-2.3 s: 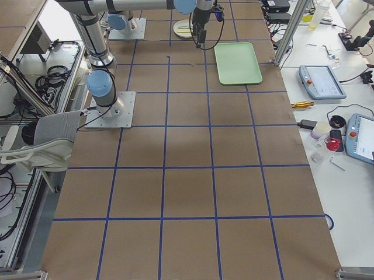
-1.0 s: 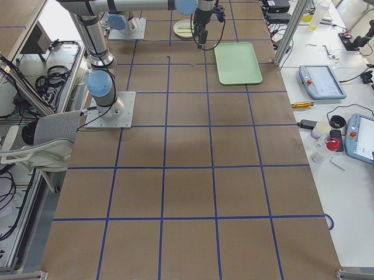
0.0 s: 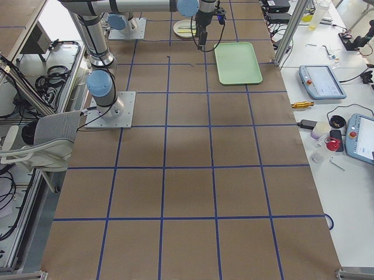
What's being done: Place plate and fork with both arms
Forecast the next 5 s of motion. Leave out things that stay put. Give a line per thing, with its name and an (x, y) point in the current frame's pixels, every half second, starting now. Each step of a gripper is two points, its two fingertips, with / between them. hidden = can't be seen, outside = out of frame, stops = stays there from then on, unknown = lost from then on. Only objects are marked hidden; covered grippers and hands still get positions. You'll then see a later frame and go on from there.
right gripper: (201, 50)/(200, 48) (203, 51)/(201, 49) (204, 53)/(203, 50) (206, 55)/(204, 52) stops

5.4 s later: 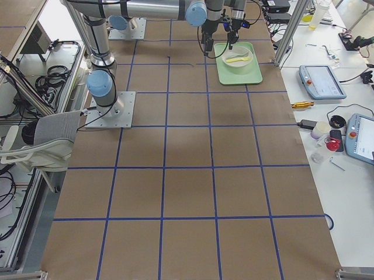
left gripper: (230, 50)/(230, 47) (231, 52)/(229, 49) (227, 45)/(225, 43) (221, 33)/(220, 31) (215, 21)/(214, 18) (212, 16)/(211, 14) stops
right gripper: (207, 57)/(206, 54) (208, 57)/(207, 54) (215, 58)/(214, 56) (226, 61)/(225, 58) (237, 64)/(236, 61) (240, 65)/(239, 62) (237, 65)/(237, 62) (236, 65)/(236, 62) (235, 65)/(234, 62) (237, 62)/(237, 60) (239, 60)/(239, 58)

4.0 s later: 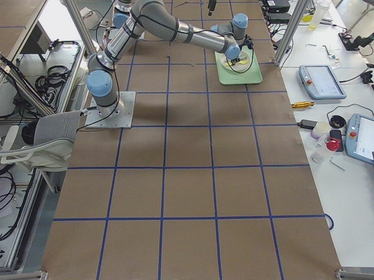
yellow plastic fork: (236, 63) (240, 60) (243, 58) (241, 67) (239, 75) stops
right gripper: (235, 65)/(234, 62) (237, 62)/(237, 60) (239, 60)/(239, 58) (238, 69)/(237, 67) (235, 75)/(235, 73) (228, 67)/(227, 65) (220, 59)/(219, 57) (214, 54)/(213, 51) (209, 52)/(208, 50) (204, 51)/(203, 49) (201, 50)/(200, 48)

